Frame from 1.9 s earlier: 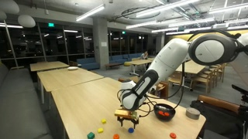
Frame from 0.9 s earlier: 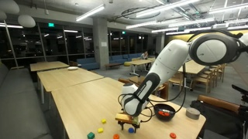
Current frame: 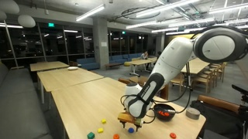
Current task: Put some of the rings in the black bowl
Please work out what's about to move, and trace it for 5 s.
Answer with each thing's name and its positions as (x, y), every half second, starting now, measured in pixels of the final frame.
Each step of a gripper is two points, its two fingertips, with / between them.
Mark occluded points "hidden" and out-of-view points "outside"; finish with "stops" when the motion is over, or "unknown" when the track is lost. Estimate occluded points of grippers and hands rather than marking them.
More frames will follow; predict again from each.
blue ring: (131, 131) (131, 131) (131, 130) (135, 124) (144, 118) (155, 114) (167, 110) (174, 106) (167, 103) (165, 113) (165, 114)
gripper: (137, 130)/(125, 127) (136, 130)/(125, 128) (133, 131)/(128, 129) (137, 126)/(132, 124) (145, 116)/(140, 115) (156, 112)/(151, 111) (170, 110)/(164, 108) (177, 107)/(172, 105) (171, 104)/(165, 103) (168, 104)/(159, 102) (161, 106)/(150, 106)

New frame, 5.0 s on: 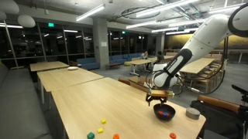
gripper: (161, 106)/(150, 106) (148, 112)/(137, 115) (137, 117)/(127, 121) (129, 122)/(119, 127) (124, 125)/(114, 131) (122, 129)/(111, 135) (121, 130)/(110, 137) (122, 132)/(111, 137) (122, 132)/outside (122, 132)/(112, 137) (120, 133)/(115, 137)

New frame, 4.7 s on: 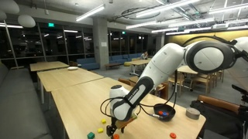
orange ring: (116, 137) (120, 131) (123, 125) (136, 114) (148, 108) (158, 108) (161, 111) (161, 114) hidden hidden hidden
gripper: (122, 132)/(112, 137) (120, 133)/(115, 136) (124, 125)/(119, 128) (137, 110)/(133, 111) (151, 107)/(146, 107) (160, 107)/(155, 107) (165, 108)/(156, 107) (159, 112)/(148, 112) (151, 121)/(139, 123) (148, 132)/(135, 136) outside

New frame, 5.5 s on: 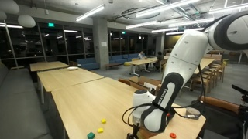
gripper: outside outside outside outside outside outside outside outside (143, 137)/outside (150, 117)/(145, 117) (160, 109)/(155, 109)

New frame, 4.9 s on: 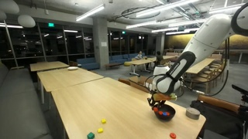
red ring: (156, 110) (162, 109) (163, 114) stops
gripper: (158, 109)/(153, 110) (165, 109)/(160, 109) (168, 108)/(158, 108) (158, 113)/(147, 114) (149, 123)/(138, 127) (139, 135)/outside outside outside outside stops

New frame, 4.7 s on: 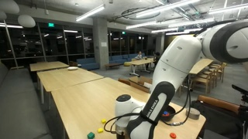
gripper: outside outside outside outside outside outside outside outside outside (141, 120)/(136, 122) (155, 108)/(150, 109)

